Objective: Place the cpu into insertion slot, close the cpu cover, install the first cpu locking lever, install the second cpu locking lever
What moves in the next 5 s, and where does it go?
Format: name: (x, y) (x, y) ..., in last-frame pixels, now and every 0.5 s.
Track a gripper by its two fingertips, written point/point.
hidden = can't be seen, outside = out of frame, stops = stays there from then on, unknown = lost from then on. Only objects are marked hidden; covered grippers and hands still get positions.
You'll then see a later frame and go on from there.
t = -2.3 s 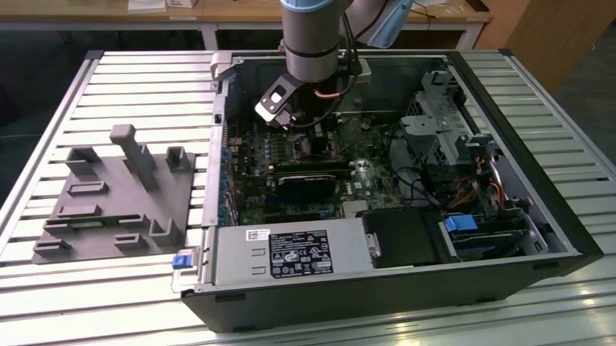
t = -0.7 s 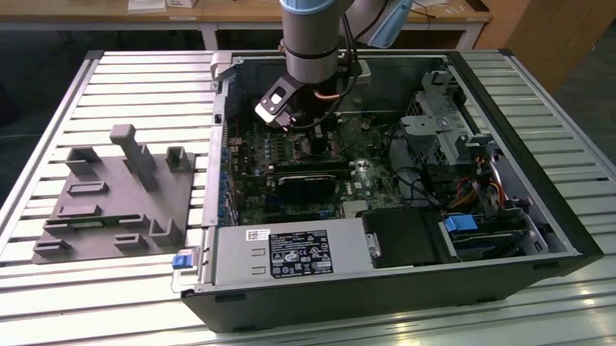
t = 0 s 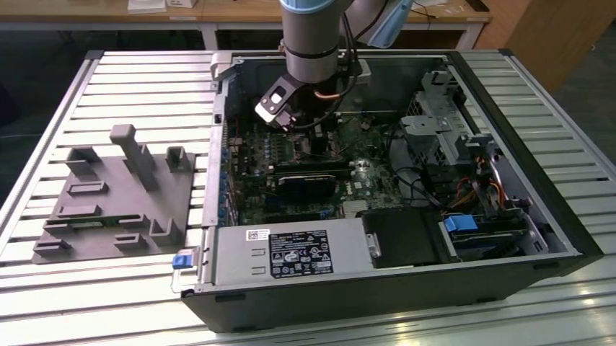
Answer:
gripper: (317, 157)/(314, 137) (317, 155)/(314, 135) (318, 154)/(314, 134) (317, 154)/(314, 135) (317, 150)/(315, 140) (316, 145)/(316, 145) (316, 145)/(316, 145) (316, 145)/(316, 145) (316, 142)/(316, 142) (317, 139)/(317, 139) (317, 135)/(317, 135)

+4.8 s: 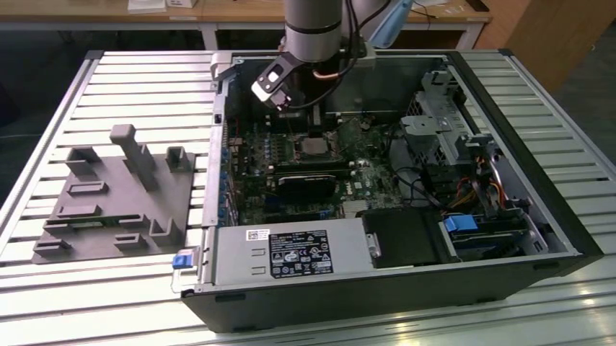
gripper: (317, 137)/(317, 137) (318, 132)/(318, 132) (318, 127)/(318, 127) (319, 124)/(319, 124) (319, 124)/(319, 124) (319, 124)/(319, 124) (319, 124)/(319, 124) (324, 124)/(324, 124) (331, 124)/(331, 124) (340, 123)/(340, 123) (349, 123)/(349, 123)

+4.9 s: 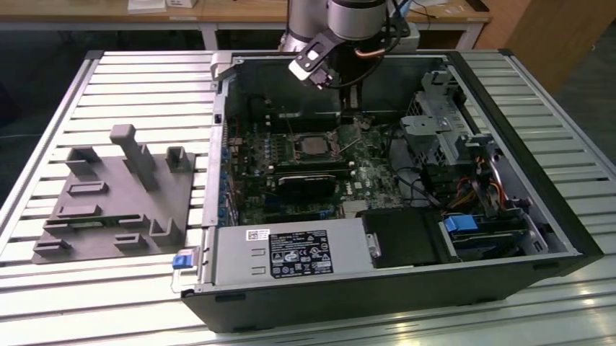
gripper: (347, 123)/(347, 123) (358, 123)/(358, 123) (369, 122)/(369, 122) (374, 123)/(374, 123) (373, 129)/(373, 129) (371, 133)/(371, 133) (371, 134)/(371, 134) (370, 134)/(370, 134) (364, 135)/(364, 134) (357, 135)/(357, 135) (356, 135)/(356, 135)

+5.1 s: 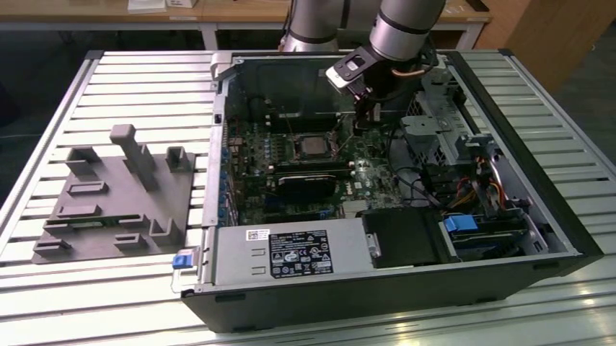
metal CPU socket cover: (344, 134) (341, 133) (337, 134) (329, 138) (321, 142) (314, 146) stops
gripper: (356, 135)/(356, 135) (354, 135)/(354, 135) (349, 134)/(349, 134) (343, 134)/(343, 134) (339, 134)/(339, 134) (337, 134)/(337, 134) (338, 134)/(338, 134) (337, 135)/(337, 135) stops

